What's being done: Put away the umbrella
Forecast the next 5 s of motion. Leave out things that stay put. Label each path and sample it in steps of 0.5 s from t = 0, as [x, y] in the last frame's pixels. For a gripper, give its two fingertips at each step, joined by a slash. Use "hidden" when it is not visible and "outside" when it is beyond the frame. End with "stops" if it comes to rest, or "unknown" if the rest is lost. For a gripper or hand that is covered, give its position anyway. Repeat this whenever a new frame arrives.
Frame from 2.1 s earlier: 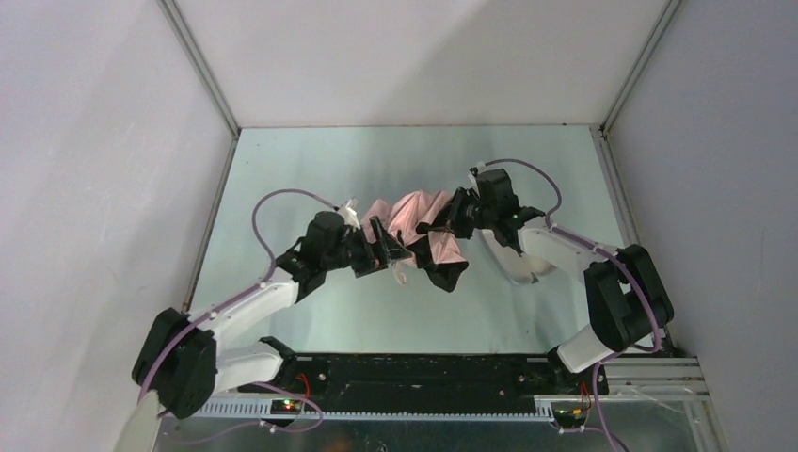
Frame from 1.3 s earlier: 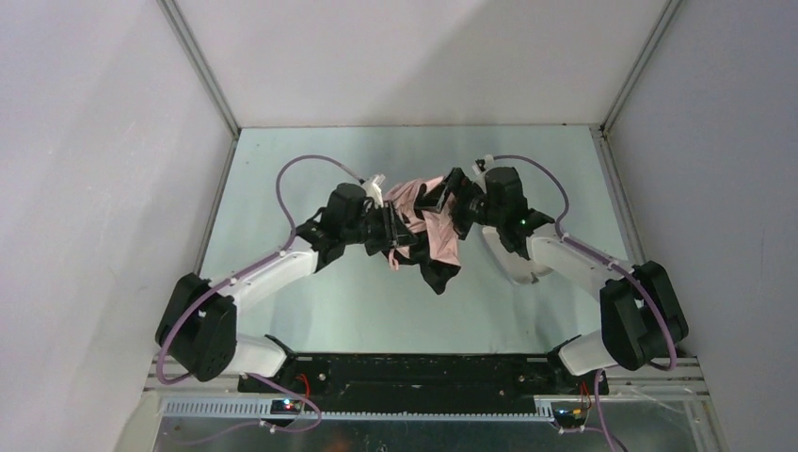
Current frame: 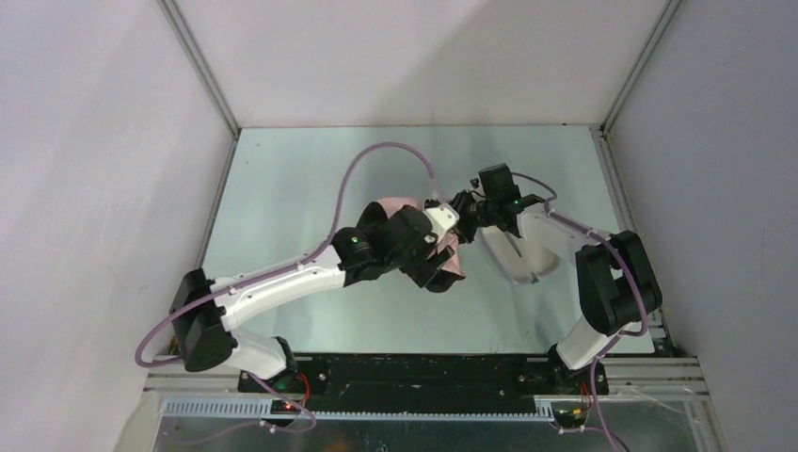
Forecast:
pink and black folding umbrella: [416, 235] [411, 194] [412, 165] [416, 159] [420, 160] [427, 163] [437, 172] [445, 183] [444, 198] [442, 203] [438, 198]
robot's left gripper: [407, 240]/[433, 267] [375, 228]/[401, 225] [404, 210]/[411, 190] [413, 206]/[409, 178] [424, 186]/[422, 179] [427, 190]/[425, 182] [433, 186]/[436, 180] [443, 206]/[450, 206] [440, 206]/[448, 210] [435, 214]/[455, 225] [383, 204]/[410, 203]
robot's right gripper: [425, 232]/[430, 238] [426, 193]/[429, 199] [425, 166]/[426, 172] [431, 164]/[431, 169] [435, 164]/[436, 169] [433, 160]/[437, 177] [440, 152]/[448, 178] [444, 159]/[449, 192] [441, 180]/[446, 204] [441, 195]/[445, 208] [436, 187]/[439, 194]

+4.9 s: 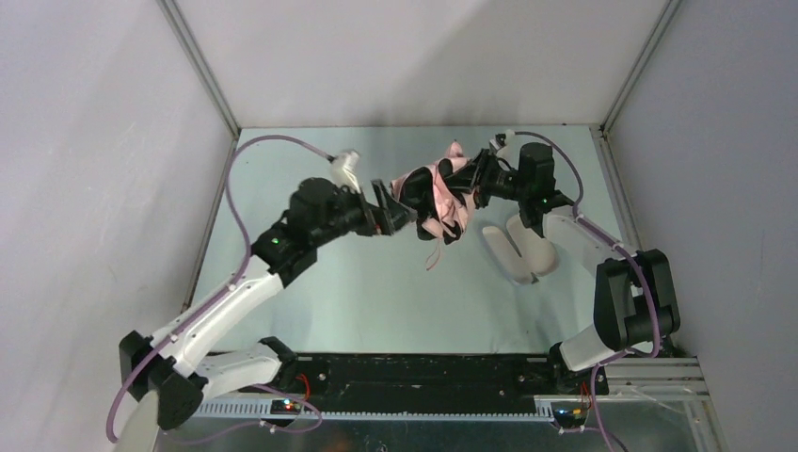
pink and black folding umbrella: [439, 196] [425, 212] [429, 242] [422, 244] [416, 234] [414, 222] [414, 216] [416, 211] [420, 205] [418, 187] [419, 180]
robot's left gripper: [388, 212]/[415, 212] [404, 199]/[427, 193] [425, 237]/[430, 235] [414, 258]/[431, 249] [407, 268]/[419, 255] [418, 251]/[423, 244] [419, 240]/[421, 234] [423, 237]/[424, 231] [424, 227]/[425, 221] [420, 204]/[417, 196] [413, 197]/[409, 189]
robot's right gripper: [438, 185]/[441, 193] [425, 204]/[428, 208] [422, 227]/[423, 235] [420, 236]/[422, 244] [424, 215]/[425, 223] [413, 216]/[413, 224] [417, 203]/[416, 219] [417, 196]/[421, 217] [425, 197]/[433, 218] [440, 175]/[441, 196] [466, 179]/[468, 199]

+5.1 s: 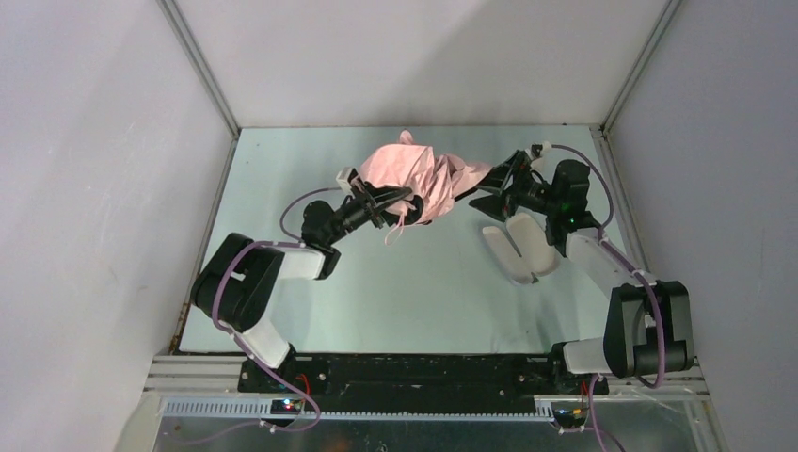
pink and black folding umbrella: [419, 180] [419, 171] [420, 172] [428, 171] [433, 172] [435, 179] [440, 192] [442, 191] [437, 173] [431, 158] [429, 154]
robot's left gripper: [413, 196]/[409, 188] [409, 185]/[405, 177] [412, 186]/[409, 177] [419, 188]/[417, 179] [424, 184]/[421, 174] [425, 190]/[428, 183] [431, 221]/[439, 219] [432, 214]/[442, 218] [412, 215]/[443, 227] [401, 212]/[415, 199] [402, 185]/[387, 166]
robot's right gripper: [467, 181]/[471, 201] [489, 192]/[496, 212] [490, 165]/[493, 176] [447, 164]/[439, 169] [454, 165]/[441, 174] [435, 153]/[431, 179] [429, 176]/[434, 210] [429, 192]/[430, 204] [432, 175]/[432, 187] [439, 151]/[438, 159] [438, 143]/[434, 149]

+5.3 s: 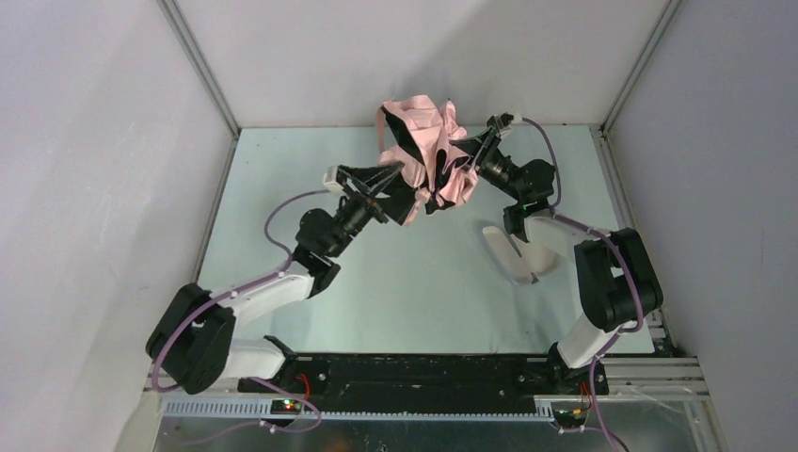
pink and black folding umbrella: [428, 152] [429, 153] [430, 153] [432, 154] [439, 165] [441, 180] [446, 193] [452, 199] [459, 168] stops
robot's left gripper: [419, 188]/[403, 164] [438, 203]/[421, 171] [440, 184]/[437, 178] [433, 191]/[429, 181] [433, 196]/[434, 185] [428, 206]/[436, 201] [421, 211]/[433, 211] [416, 203]/[440, 208] [416, 210]/[437, 198] [432, 192]/[435, 169] [443, 178]/[444, 171]
robot's right gripper: [434, 145]/[431, 151] [434, 147]/[431, 151] [439, 143]/[437, 145] [434, 147]/[432, 154] [435, 147]/[435, 169] [433, 158]/[434, 187] [431, 174]/[433, 200] [435, 181]/[436, 197] [455, 139]/[453, 151] [456, 127]/[452, 137] [444, 140]/[442, 150]

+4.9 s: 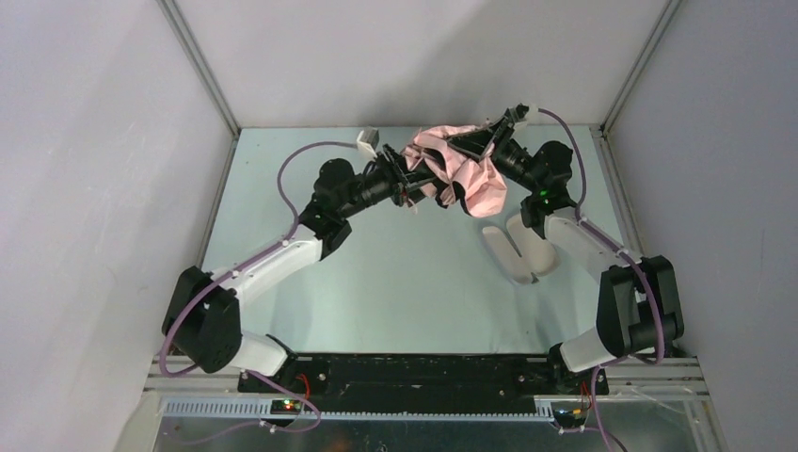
pink and black folding umbrella: [459, 166] [458, 173] [458, 186] [463, 191] [470, 182] [474, 160] [472, 149] [470, 153] [470, 158] [467, 166] [458, 173]
robot's left gripper: [443, 180]/[444, 170] [437, 179]/[444, 175] [439, 186]/[451, 191] [438, 194]/[449, 203] [430, 192]/[461, 218] [420, 195]/[435, 177] [443, 193]/[429, 159] [456, 181]/[447, 163] [455, 180]/[451, 170] [444, 176]/[450, 170] [438, 180]/[447, 179]
robot's right gripper: [444, 139]/[441, 149] [443, 145]/[440, 170] [438, 152]/[434, 189] [430, 177]/[430, 199] [445, 171]/[444, 187] [465, 130]/[460, 143] [454, 133]/[451, 137] [448, 140]/[445, 143] [453, 146]/[453, 151] [453, 151]/[450, 169] [447, 159]/[443, 182]

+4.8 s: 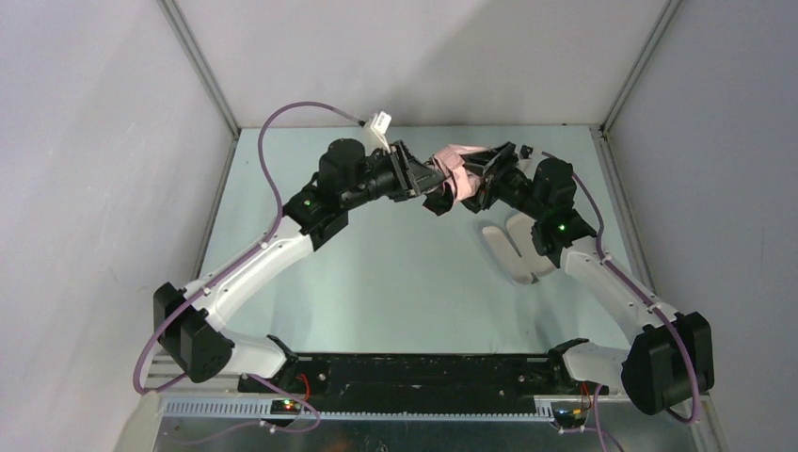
pink and black folding umbrella: [459, 174] [456, 172] [459, 171] [460, 193] [461, 188] [467, 179] [474, 171] [475, 166] [479, 156] [490, 149] [484, 167]
robot's left gripper: [438, 180]/[447, 178] [435, 180]/[444, 180] [416, 192]/[433, 194] [387, 185]/[406, 193] [405, 175]/[428, 176] [401, 175]/[419, 190] [422, 168]/[438, 186] [445, 172]/[452, 180] [472, 183]/[472, 183] [440, 198]/[454, 214] [396, 161]/[419, 169]
robot's right gripper: [447, 159]/[444, 183] [442, 168]/[441, 175] [451, 166]/[449, 174] [452, 189]/[452, 198] [452, 184]/[452, 191] [459, 173]/[457, 182] [468, 162]/[466, 172] [466, 161]/[464, 172] [473, 146]/[470, 157] [489, 138]/[487, 147] [474, 159]/[474, 163]

